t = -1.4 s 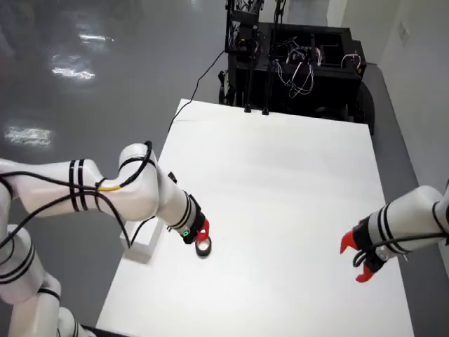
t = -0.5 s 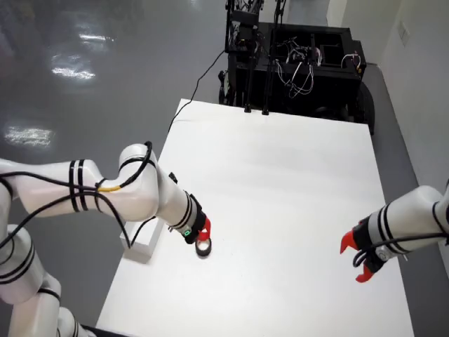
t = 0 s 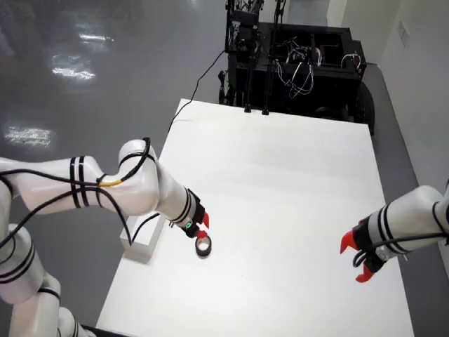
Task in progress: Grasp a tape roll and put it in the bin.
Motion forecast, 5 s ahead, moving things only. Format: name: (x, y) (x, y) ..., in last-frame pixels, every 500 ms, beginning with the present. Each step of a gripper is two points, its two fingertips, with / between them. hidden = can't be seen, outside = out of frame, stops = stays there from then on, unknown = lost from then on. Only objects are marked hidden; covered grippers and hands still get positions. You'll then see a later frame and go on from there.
gripper: (206, 223)/(200, 235) (205, 206)/(193, 239) (204, 198)/(196, 230) (217, 200)/(209, 231) (210, 207)/(206, 235) (204, 218)/(201, 244) (204, 229)/(201, 253) (204, 237)/(202, 260) (206, 242)/(203, 265) (208, 241)/(206, 263) (209, 242)/(207, 257)

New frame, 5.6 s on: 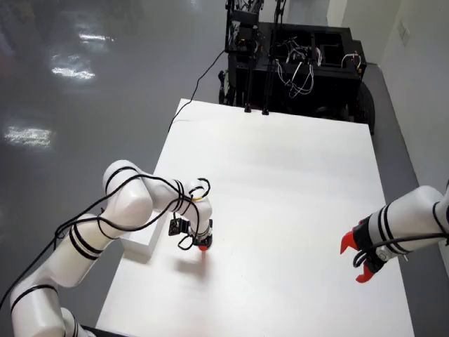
black tape roll: (204, 241) (204, 239) (200, 226) (185, 207) (163, 193) (144, 189) (135, 200) (143, 231) (145, 219) stops
gripper: (207, 250)/(207, 250) (208, 251)/(208, 252) (206, 237)/(206, 237) (186, 213)/(186, 214) (164, 199)/(164, 200) (146, 196)/(146, 197) (136, 193)/(136, 203) (141, 196)/(140, 205) (151, 207)/(151, 207) (172, 220)/(172, 220) (197, 232)/(197, 232)

